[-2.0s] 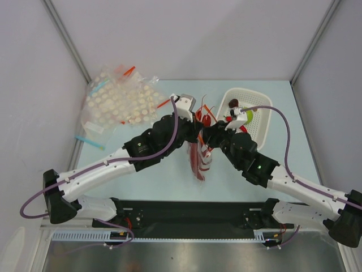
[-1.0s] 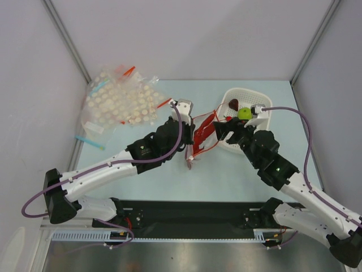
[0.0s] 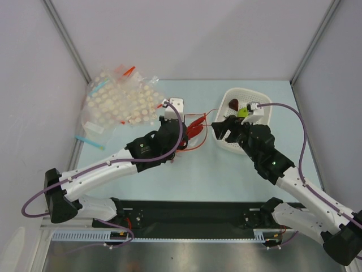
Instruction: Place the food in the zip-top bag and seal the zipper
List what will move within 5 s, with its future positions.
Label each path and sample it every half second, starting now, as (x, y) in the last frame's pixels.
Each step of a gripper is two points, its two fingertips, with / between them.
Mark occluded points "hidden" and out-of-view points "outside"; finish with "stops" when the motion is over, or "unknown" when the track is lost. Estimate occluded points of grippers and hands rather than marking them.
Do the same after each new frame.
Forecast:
clear zip-top bag with red zipper: (188, 135) (181, 134) (181, 136) (182, 137) (184, 139) (186, 140) (187, 141) (197, 138) (198, 138) (195, 138) (183, 134)
red toy lobster: (187, 136) (181, 134) (181, 136) (182, 138) (183, 140) (185, 143) (187, 144) (197, 141) (196, 142) (193, 141) (182, 137)
red chili pepper: (239, 127) (239, 127) (239, 127) (236, 126) (232, 124) (236, 113) (228, 110) (216, 113) (203, 120) (193, 134) (179, 136)
robot's left gripper: (179, 121)/(179, 121) (167, 118)/(167, 118) (173, 122)/(173, 122) (174, 123)/(174, 123) (178, 124)/(178, 124) (182, 126)/(182, 126) (186, 125)/(186, 125) (193, 121)/(193, 121) (194, 121)/(194, 121) (189, 120)/(189, 120) (177, 120)/(177, 120)
robot's right gripper: (214, 123)/(227, 123) (230, 118)/(245, 123) (229, 117)/(244, 118) (234, 127)/(241, 128) (236, 125)/(237, 125) (237, 117)/(239, 117) (228, 115)/(229, 115) (213, 120)/(215, 120) (200, 126)/(208, 123) (195, 130)/(208, 124) (236, 110)/(247, 112)

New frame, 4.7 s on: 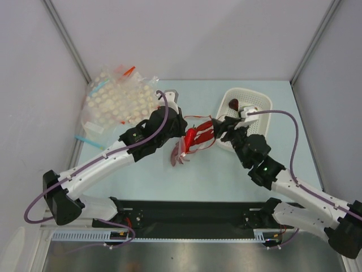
clear zip-top bag with red zipper: (193, 138) (174, 131) (171, 131) (175, 131) stops
red toy lobster: (191, 141) (174, 133) (171, 134) (174, 134) (174, 135) stops
red chili pepper: (189, 140) (170, 132) (167, 133) (171, 132) (171, 133) (168, 134) (168, 135) stops
green apple: hidden hidden (244, 115) (244, 121) (243, 130) (241, 130) (240, 129) (239, 127) stops
robot's left gripper: (186, 123)/(186, 123) (164, 119)/(164, 119) (161, 118)/(161, 118) (162, 118)/(162, 118) (164, 119)/(164, 119) stops
robot's right gripper: (213, 119)/(225, 116) (237, 109)/(246, 113) (234, 99)/(248, 104) (242, 105)/(253, 109) (238, 111)/(250, 114) (245, 102)/(257, 106) (253, 106)/(263, 110) (252, 108)/(258, 110) (253, 113)/(255, 113) (252, 111)/(254, 112) (245, 91)/(253, 94)

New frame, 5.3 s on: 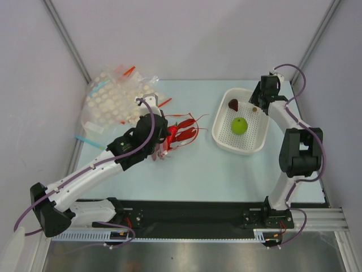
robot's right gripper: (254, 100)/(262, 104) (253, 102)/(267, 108) (251, 109)/(261, 114) (252, 110)/(258, 112) (255, 110)/(256, 111) (253, 110)/(261, 113) (256, 106)/(263, 109) (257, 108)/(259, 109) (257, 106)/(259, 107) (254, 104)/(256, 105) (225, 105)/(228, 105)

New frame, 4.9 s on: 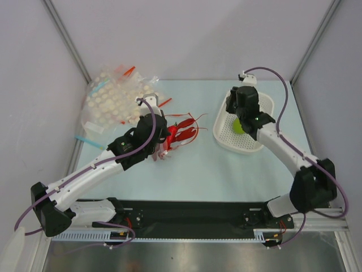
small brown nut: hidden (194, 125) (182, 133) hidden hidden hidden hidden hidden hidden hidden hidden
robot's right gripper: (229, 101)/(232, 101) (197, 125)/(200, 124) (181, 134)/(183, 133) (172, 130)/(185, 123) (232, 96)/(244, 99) (231, 92)/(245, 97) (231, 101)/(244, 106) (236, 108)/(241, 109) (233, 93)/(246, 97) (236, 101)/(247, 107) (234, 101)/(242, 105)

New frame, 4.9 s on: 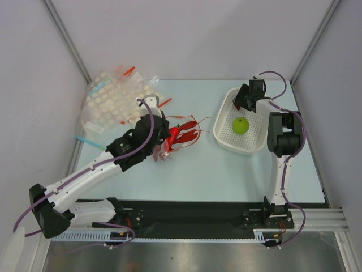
clear zip-top bag with red zipper: (176, 135) (176, 135) (177, 136) (179, 137) (181, 138) (175, 136) (167, 135) (167, 134) (168, 134) (170, 134) (184, 133)
red toy lobster: (175, 138) (175, 138) (176, 139) (178, 140) (180, 141) (175, 139) (167, 138) (167, 136) (169, 136) (171, 136) (184, 135)
red chili pepper: (173, 137) (173, 137) (173, 138) (175, 139) (176, 140) (170, 136) (161, 135) (159, 134) (162, 134) (166, 136) (177, 142)
dark purple fig: (237, 104) (239, 105) (233, 100) (208, 117) (183, 135) (173, 147) (165, 148) (166, 147) (169, 146) (172, 146) (184, 147)
robot's left gripper: (167, 121)/(167, 121) (167, 121)/(167, 121) (169, 122)/(169, 122) (173, 123)/(173, 123) (175, 123)/(175, 123) (169, 122)/(169, 122) (157, 122)/(157, 122) (154, 121)/(154, 121) (158, 121)/(158, 121) (166, 121)/(166, 121) (180, 123)/(180, 123)
robot's right gripper: (234, 100)/(243, 105) (237, 103)/(243, 107) (228, 95)/(236, 97) (199, 124)/(207, 122) (179, 141)/(188, 135) (184, 135)/(196, 129) (192, 132)/(196, 131) (188, 137)/(192, 136) (190, 133)/(194, 132) (190, 134)/(190, 134) (197, 127)/(197, 127)

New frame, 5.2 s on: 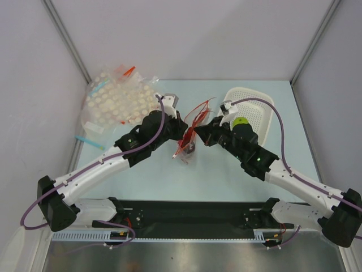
clear zip-top bag with red zipper: (191, 133) (192, 137) (191, 137) (192, 137) (193, 137) (194, 138) (194, 139) (194, 138) (195, 139) (199, 142) (204, 145)
red toy lobster: (191, 134) (193, 141) (190, 141) (189, 141) (190, 141) (191, 141) (191, 142) (191, 141) (190, 142) (194, 145) (199, 148)
red chili pepper: (182, 144) (183, 147) (183, 147) (183, 148) (183, 148) (183, 148) (183, 148) (183, 148) (183, 149) (183, 151) (189, 155)
small brown nut: hidden hidden hidden hidden hidden hidden hidden hidden hidden (184, 170) (191, 176)
dark purple fig: (189, 148) (192, 152) (194, 152) (187, 160) (184, 159) (183, 160) (182, 160) (181, 160) (181, 160) (184, 160) (189, 165)
robot's left gripper: (187, 125)/(187, 125) (180, 123)/(180, 123) (183, 125)/(183, 125) (192, 129)/(194, 129) (189, 128)/(202, 134) (193, 127)/(207, 137) (197, 126)/(208, 134) (192, 123)/(207, 133) (190, 122)/(207, 132) (193, 127)/(204, 135) (185, 124)/(203, 135)
robot's right gripper: (195, 128)/(195, 128) (201, 130)/(201, 130) (199, 129)/(199, 129) (197, 130)/(197, 130) (199, 128)/(199, 128) (199, 128)/(199, 128) (200, 128)/(200, 128) (201, 128)/(201, 128) stops

